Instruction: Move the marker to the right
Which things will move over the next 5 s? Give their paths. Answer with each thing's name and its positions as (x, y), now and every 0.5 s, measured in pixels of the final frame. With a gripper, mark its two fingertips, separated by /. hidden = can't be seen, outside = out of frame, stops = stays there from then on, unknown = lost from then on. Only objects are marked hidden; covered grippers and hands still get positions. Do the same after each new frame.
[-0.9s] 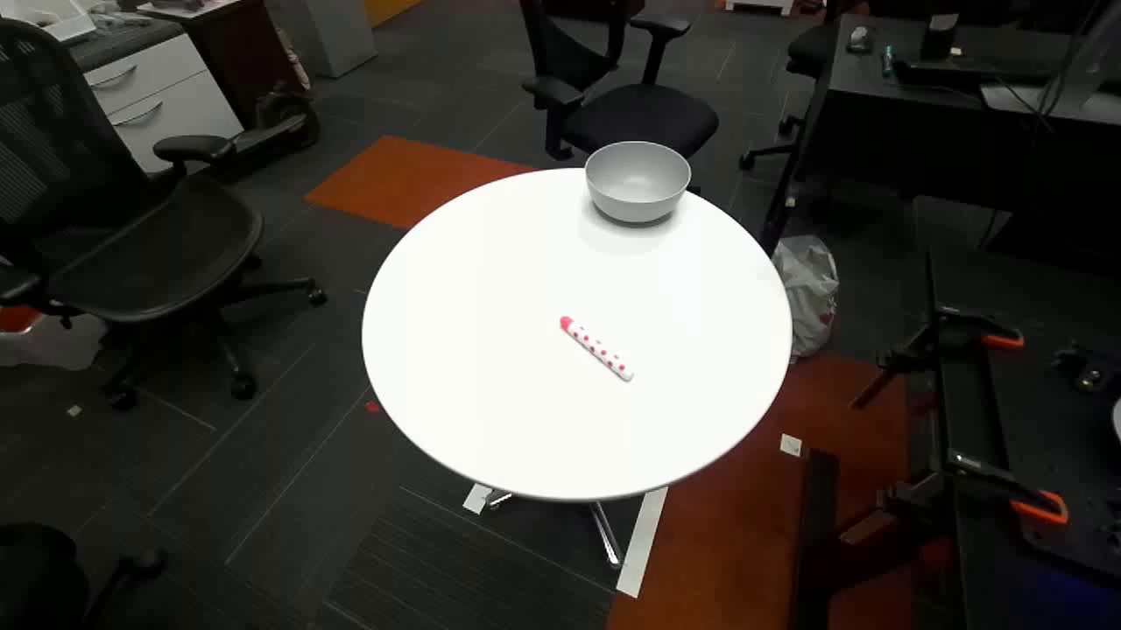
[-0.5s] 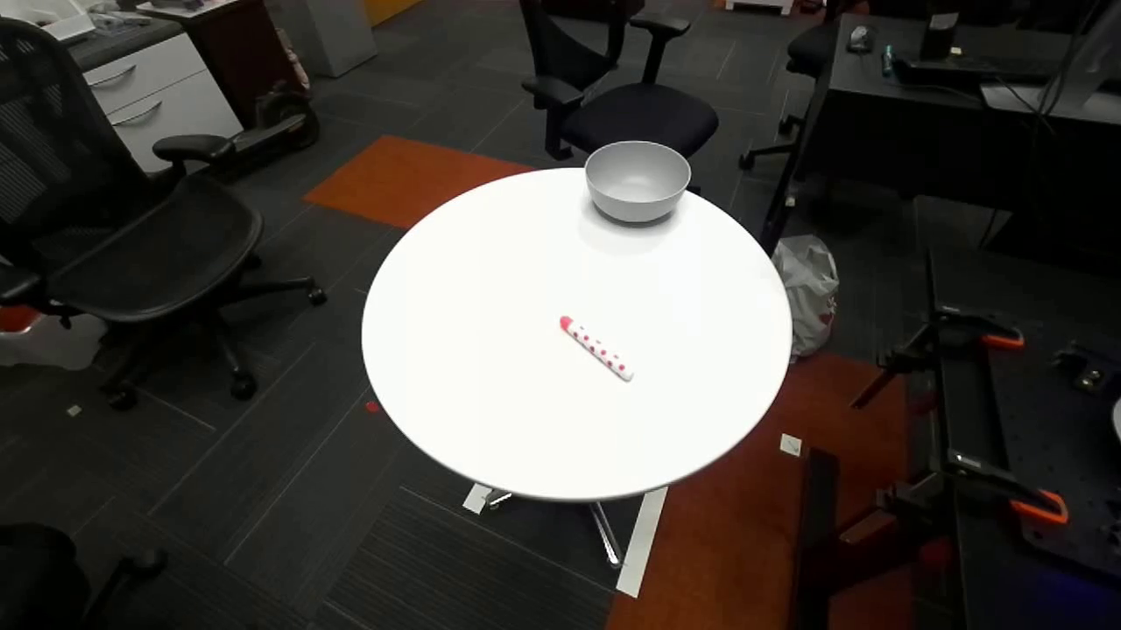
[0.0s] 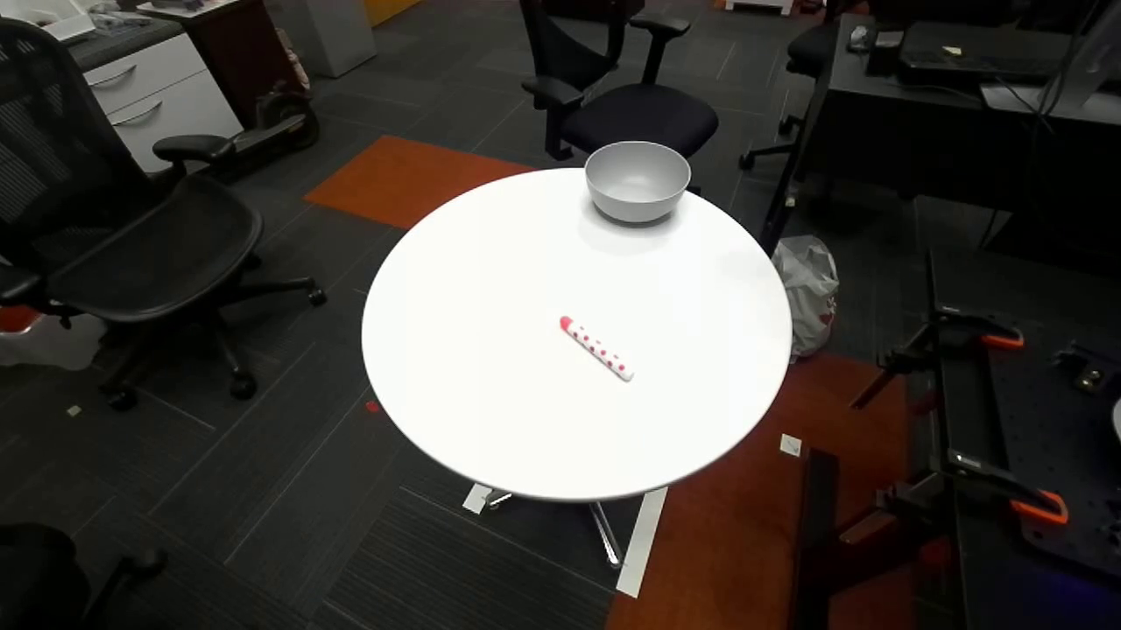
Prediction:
white marker with red dots: (597, 348) (597, 348) (597, 348) (597, 348) (597, 348) (597, 348) (597, 348) (597, 348) (597, 348) (634, 338) (698, 328)
gripper: (885, 39)/(876, 72) (744, 139)/(709, 188) (664, 238)/(615, 287) (613, 282)/(565, 326) (600, 291)/(554, 334) (597, 301)/(553, 343) (600, 309)/(557, 351) (595, 325)/(570, 351) (584, 335)/(575, 344) (618, 324)/(607, 333) (693, 316)/(682, 322)

